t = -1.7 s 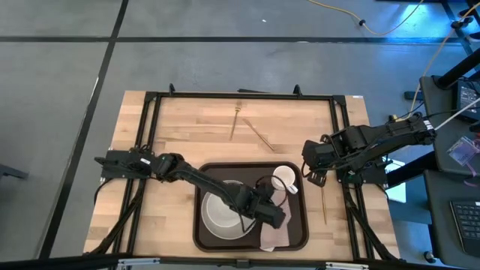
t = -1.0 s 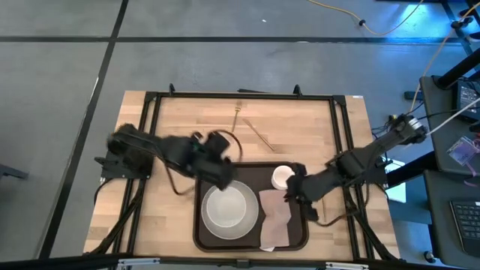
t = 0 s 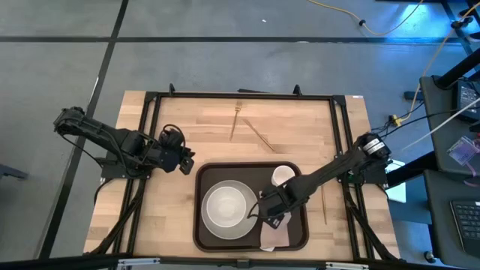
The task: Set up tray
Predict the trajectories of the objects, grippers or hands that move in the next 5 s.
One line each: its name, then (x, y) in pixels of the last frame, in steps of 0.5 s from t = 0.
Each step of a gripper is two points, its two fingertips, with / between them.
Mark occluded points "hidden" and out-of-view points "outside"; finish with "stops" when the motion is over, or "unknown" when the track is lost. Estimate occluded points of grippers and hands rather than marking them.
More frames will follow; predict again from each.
robot's right gripper: (275, 214)/(280, 207) (271, 212)/(280, 202) (267, 203)/(276, 195) (267, 206)/(276, 196) (272, 201)/(280, 191) (290, 195)/(298, 184) (296, 187)/(304, 176) (306, 188)/(319, 181) (320, 198)/(332, 196) (321, 196)/(331, 194) (319, 193)/(329, 192)

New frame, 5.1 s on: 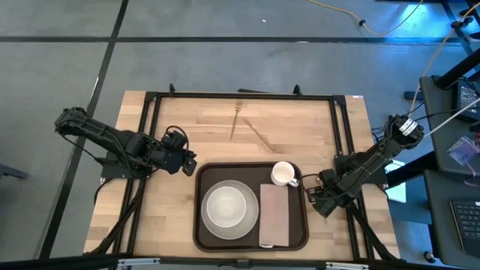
gold spoon: (323, 199) (323, 199) hidden hidden hidden hidden (274, 214) stops
robot's right gripper: (319, 193)/(329, 192) (322, 193)/(326, 193) (324, 193)/(325, 193) (322, 197)/(322, 197) (302, 202)/(303, 202) (271, 210)/(271, 210) (272, 214)/(272, 214) (271, 211)/(271, 211) (273, 209)/(274, 209) stops

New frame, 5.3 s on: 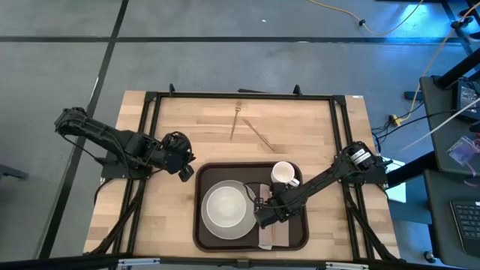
robot's right gripper: (273, 207)/(274, 207) (272, 207)/(275, 207) (269, 208)/(273, 208) (249, 185)/(254, 183) (260, 132)/(264, 129) (270, 124)/(279, 112) (269, 126)/(279, 113) (259, 142)/(269, 131) (267, 151)/(274, 142) (269, 147)/(271, 145) (268, 145)/(269, 144)

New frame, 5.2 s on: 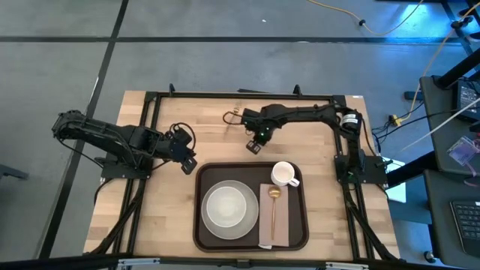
gold knife: hidden hidden (271, 184) (283, 205) (287, 216) stops
robot's right gripper: (260, 143)/(261, 143) (260, 144)/(260, 144) (267, 183)/(267, 182) (298, 230)/(298, 230) (290, 236)/(290, 236) (285, 230)/(285, 230) (286, 230)/(287, 230) (285, 231)/(285, 231) (281, 233)/(283, 233) stops

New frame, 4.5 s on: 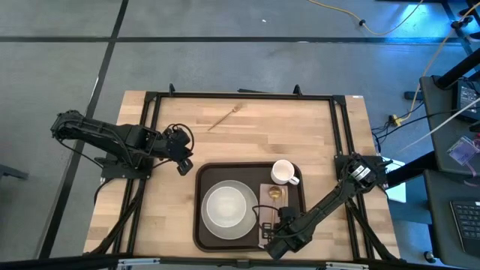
robot's left gripper: (191, 152)/(192, 154) (191, 152)/(193, 154) (191, 152)/(192, 154) (191, 152)/(192, 154) (191, 152)/(193, 154) (201, 145)/(204, 150) (207, 129)/(211, 134) (220, 105)/(224, 110) (224, 108)/(229, 113) (223, 114)/(228, 119) (223, 116)/(224, 117)
robot's right gripper: (280, 233)/(285, 233) (281, 232)/(286, 233) (278, 233)/(288, 233) (278, 226)/(289, 222) (262, 200)/(271, 192) (286, 170)/(294, 161) (296, 159)/(304, 154) (296, 149)/(305, 145) stops

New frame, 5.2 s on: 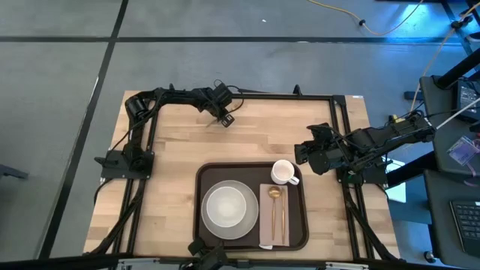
gold fork: (224, 115) (228, 101) (231, 118) (229, 147) (230, 158) (231, 160) (231, 159) (232, 159) (234, 152) (249, 179) (261, 206)
robot's left gripper: (223, 116)/(223, 116) (228, 101)/(228, 101) (231, 122)/(231, 122) (226, 151)/(226, 152) (230, 162)/(230, 163) (231, 161)/(231, 162) (231, 160)/(231, 161) (230, 162)/(232, 166) (227, 162)/(232, 171) (219, 149)/(224, 158) (212, 153)/(215, 161)
robot's right gripper: (295, 146)/(304, 143) (293, 145)/(302, 143) (273, 151)/(280, 146) (262, 152)/(268, 147) (249, 149)/(256, 143) (245, 146)/(251, 141) (245, 143)/(247, 142) (247, 140)/(247, 140) (251, 133)/(251, 133) (251, 144)/(251, 144) (266, 183)/(266, 183)

